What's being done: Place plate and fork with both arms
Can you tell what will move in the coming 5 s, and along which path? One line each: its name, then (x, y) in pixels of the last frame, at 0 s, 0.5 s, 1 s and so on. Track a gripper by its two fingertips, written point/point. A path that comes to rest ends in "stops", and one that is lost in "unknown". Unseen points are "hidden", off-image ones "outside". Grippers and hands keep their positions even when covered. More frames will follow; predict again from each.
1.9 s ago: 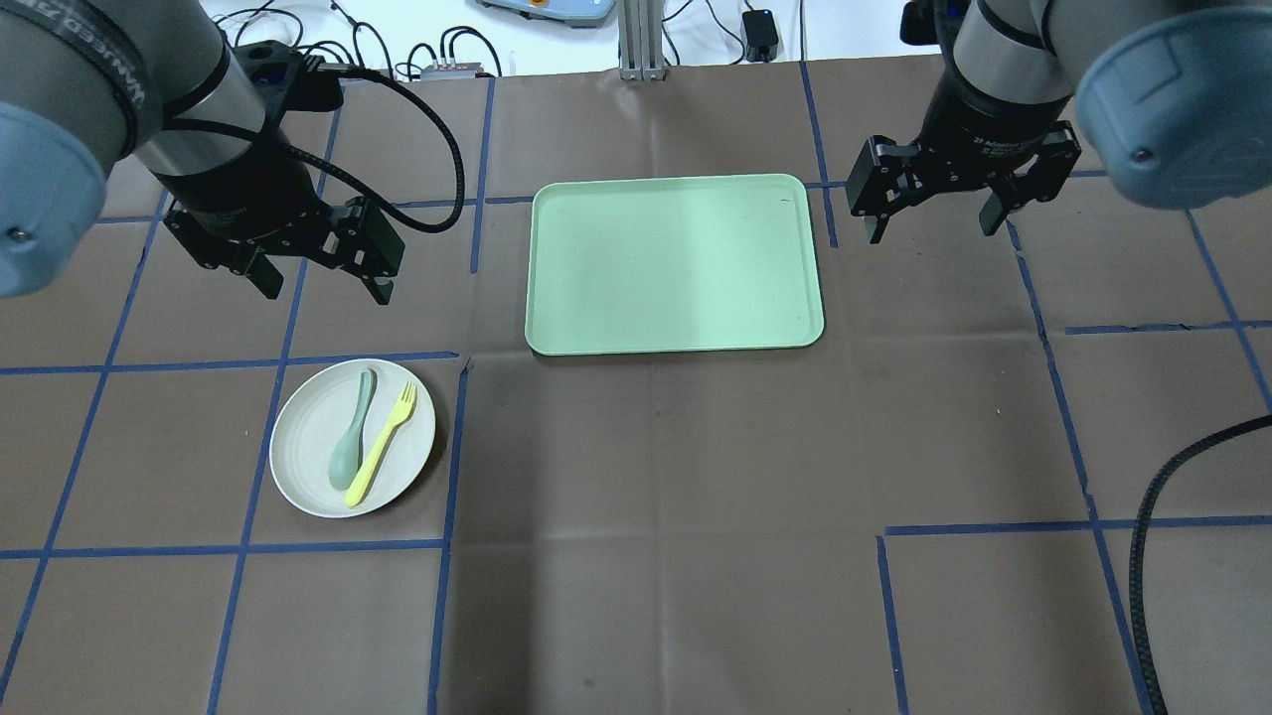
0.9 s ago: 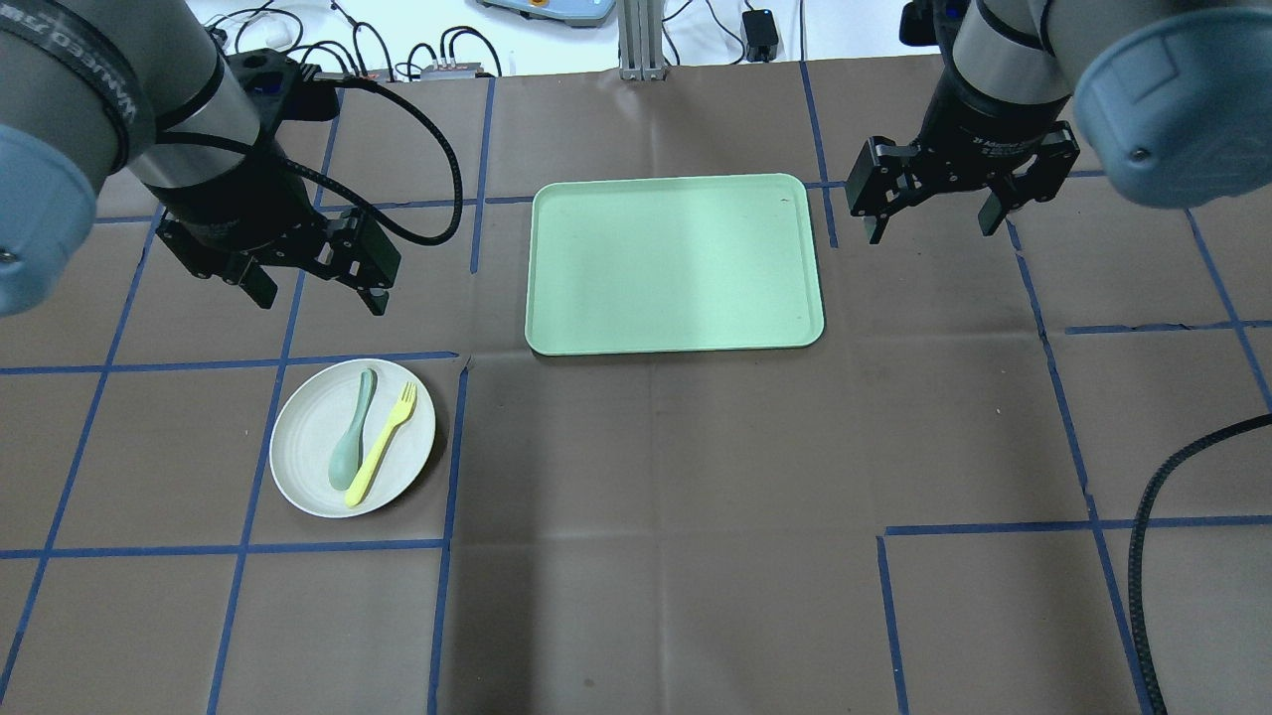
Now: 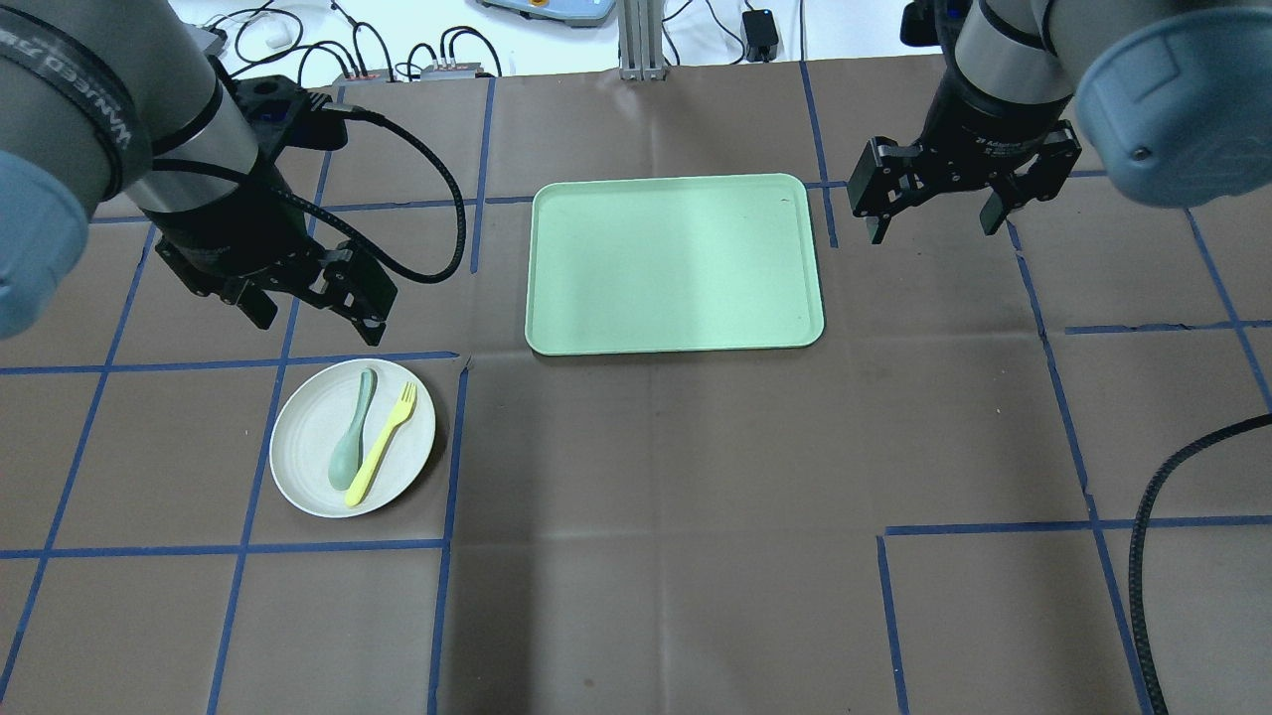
white round plate: (352, 437) (352, 437) (352, 437) (352, 437) (352, 437) (352, 437) (354, 439) (358, 436) (394, 408) (463, 364) (532, 320)
yellow plastic fork: (382, 443) (382, 443) (382, 443) (382, 443) (382, 443) (382, 443) (378, 451) (378, 451) (415, 413) (482, 367) (548, 321)
pale green spoon: (352, 431) (352, 431) (352, 431) (352, 431) (352, 431) (352, 431) (354, 434) (358, 433) (388, 405) (453, 364) (517, 323)
robot's left gripper: (273, 318)/(373, 333) (222, 356)/(311, 367) (193, 385)/(260, 401) (243, 406)/(292, 419) (246, 417)/(289, 428) (268, 417)/(307, 425) (284, 422)/(302, 426) (291, 418)/(292, 418) (304, 410)/(306, 410) (366, 375)/(368, 374) (450, 330)/(452, 329)

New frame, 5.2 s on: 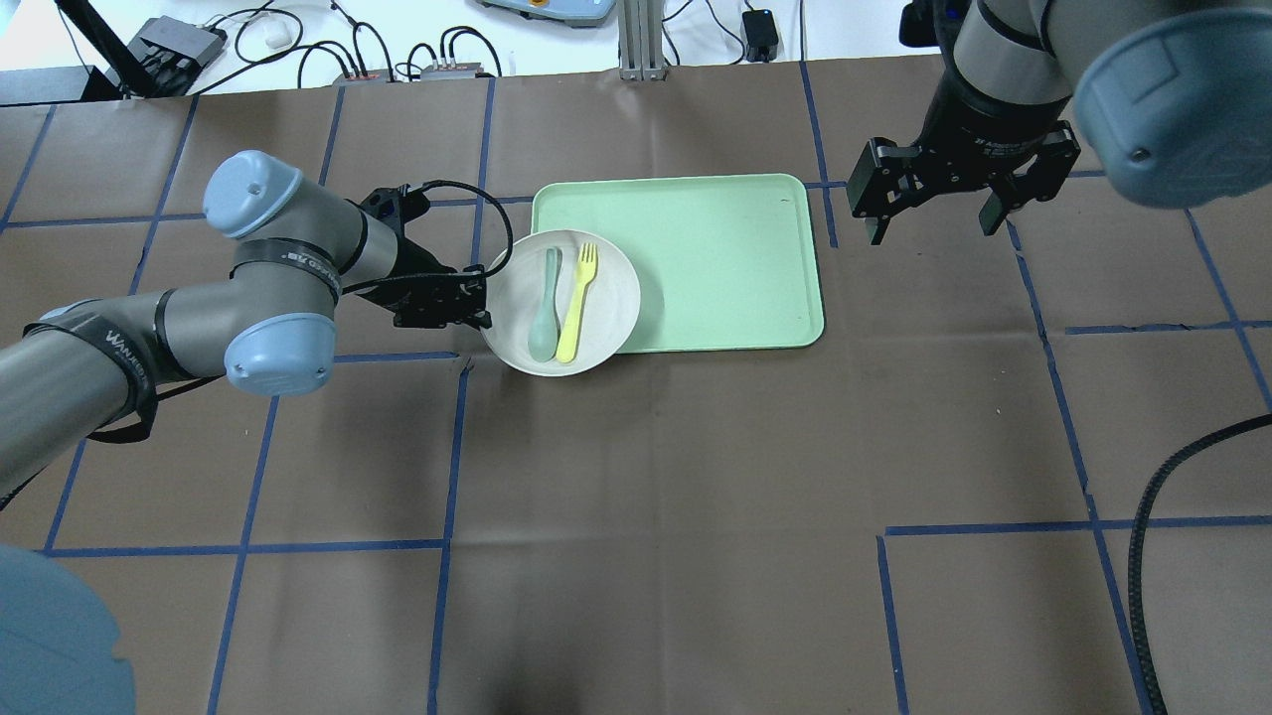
white round plate: (560, 302) (624, 276) (673, 256) stops
yellow plastic fork: (576, 302) (637, 276) (683, 256) stops
pale green spoon: (545, 306) (609, 282) (657, 264) stops
robot's left gripper: (483, 320)/(485, 319) (560, 293)/(562, 292) (598, 281)/(600, 280) (601, 279)/(604, 278) (601, 278)/(604, 276) (579, 287)/(621, 264) (519, 278)/(587, 258) (395, 292)/(480, 285) (279, 334)/(382, 340) (221, 379)/(333, 384) (211, 382)/(326, 386)
robot's right gripper: (878, 234)/(981, 226) (878, 235)/(980, 226) (878, 235)/(980, 226) (878, 235)/(980, 226) (877, 235)/(980, 226) (877, 235)/(980, 226) (878, 234)/(981, 226) (872, 223)/(975, 215) (845, 204)/(941, 197) (772, 205)/(860, 200) (704, 189)/(785, 185)

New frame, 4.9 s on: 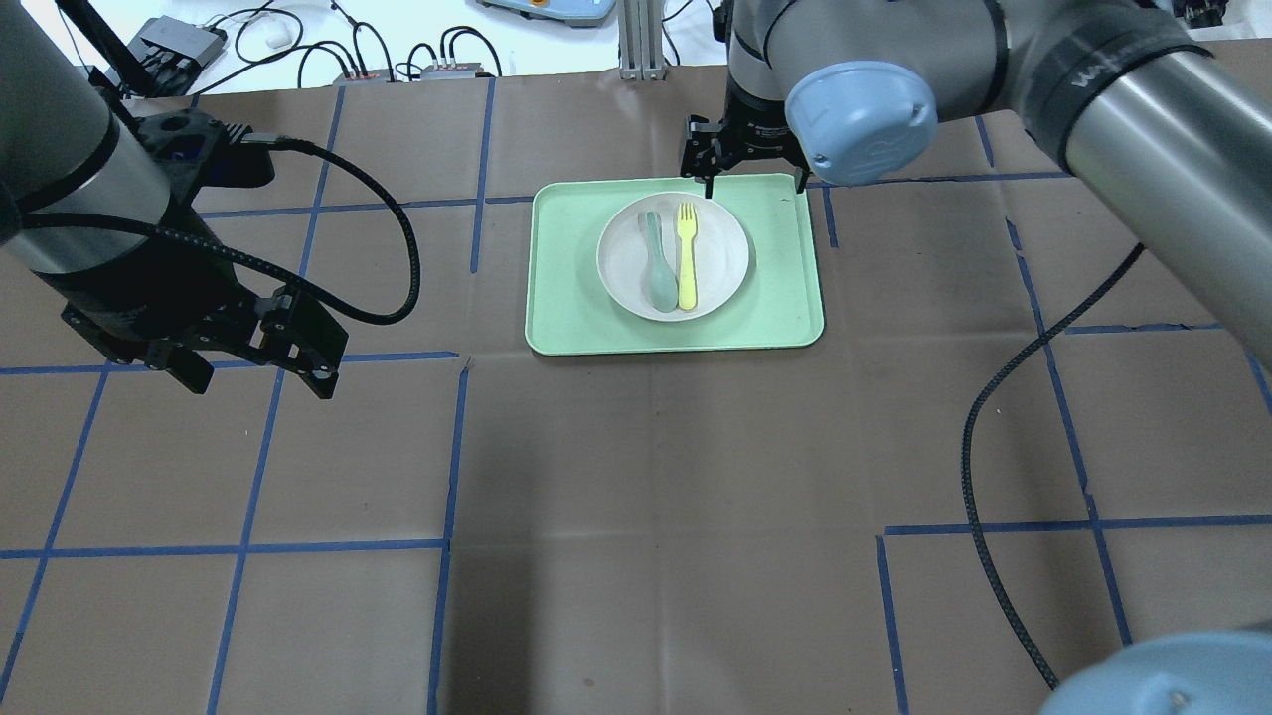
robot's left gripper: (213, 382)/(327, 387) (206, 380)/(322, 385) (207, 373)/(321, 379) (204, 374)/(319, 380) (210, 375)/(324, 380) (217, 367)/(330, 371) (240, 335)/(350, 334) (262, 320)/(372, 322) stops
robot's right gripper: (714, 189)/(796, 185) (685, 196)/(763, 192) (681, 217)/(754, 215) (676, 232)/(742, 229) (681, 243)/(727, 241) (685, 251)/(719, 250) (680, 259)/(713, 258) (683, 260)/(710, 259) (687, 260)/(707, 260) (691, 260)/(702, 259) (688, 245)/(700, 244)

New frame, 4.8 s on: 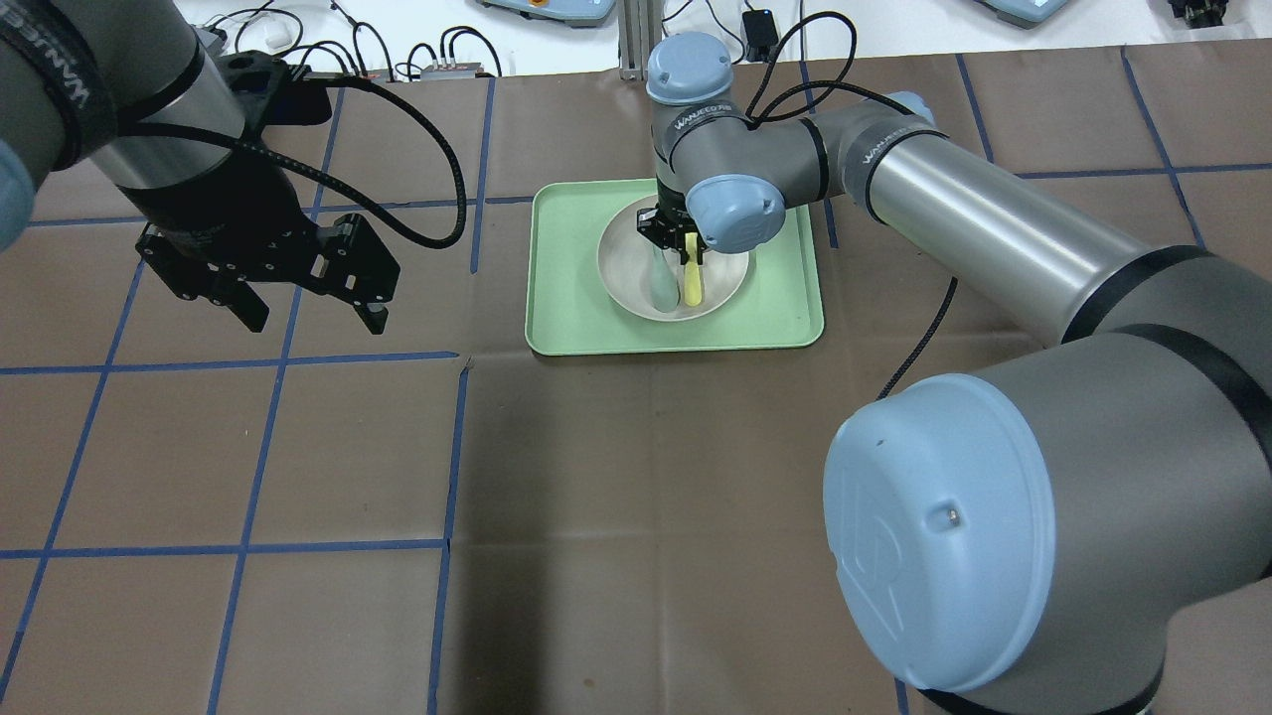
yellow plastic fork: (692, 250) (697, 231) (718, 224) (752, 237) (785, 250) stops
robot's right gripper: (690, 255)/(702, 255) (689, 231)/(702, 231) (722, 225)/(734, 225) (774, 237)/(787, 236) (785, 253)/(798, 253) (783, 260)/(795, 260) (773, 251)/(815, 249) (774, 225)/(847, 222) (843, 220)/(929, 215) (903, 236)/(1008, 230) (899, 231)/(1008, 226)

